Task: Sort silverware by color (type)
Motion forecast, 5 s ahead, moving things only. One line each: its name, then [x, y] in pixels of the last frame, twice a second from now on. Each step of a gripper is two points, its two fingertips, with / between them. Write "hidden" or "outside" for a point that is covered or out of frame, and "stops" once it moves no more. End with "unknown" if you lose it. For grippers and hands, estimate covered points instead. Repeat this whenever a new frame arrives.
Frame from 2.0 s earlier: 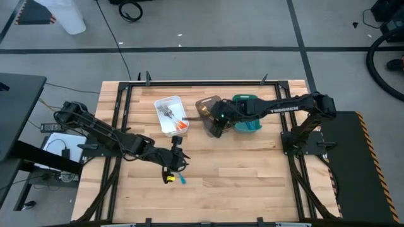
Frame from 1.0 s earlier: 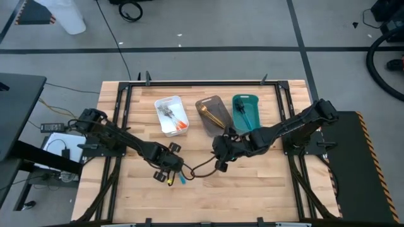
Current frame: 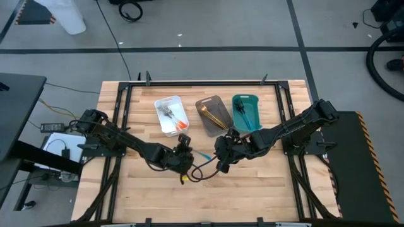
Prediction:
blue-handled fork: [199, 153] [207, 146] [211, 142] hidden hidden hidden hidden hidden hidden hidden hidden
teal plastic bin: [246, 113] [246, 113] [246, 113] [246, 113] [246, 113] [246, 113] [246, 113] [246, 113] [245, 110] [242, 104] [242, 104]
robot's left gripper: [191, 150]/[191, 150] [202, 141]/[202, 141] [204, 134]/[204, 134] [204, 134]/[204, 134] [207, 138]/[206, 140] [206, 144]/[206, 148] [203, 146]/[203, 150] stops
robot's right gripper: [215, 154]/[217, 148] [212, 151]/[214, 146] [212, 150]/[214, 145] [214, 145]/[214, 144] [214, 144]/[214, 144] [220, 134]/[220, 134] [243, 118]/[243, 118] [254, 113]/[254, 113] [253, 113]/[253, 113] [251, 113]/[253, 112] [249, 110]/[250, 109]

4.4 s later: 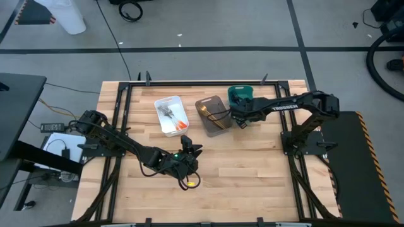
robot's left gripper: [202, 145]/[202, 150] [202, 145]/[202, 150] [201, 148]/[201, 153] [198, 148]/[197, 152] [183, 140]/[183, 142] [168, 134]/[168, 136] [159, 127]/[159, 129] stops
robot's right gripper: [252, 113]/[253, 112] [249, 110]/[250, 109] [248, 112]/[251, 110] [240, 110]/[242, 108] [238, 113]/[239, 111] [246, 114]/[247, 111] [256, 112]/[256, 110] [259, 112]/[259, 112] [252, 123]/[252, 122] [253, 115]/[253, 114] [253, 115]/[253, 115]

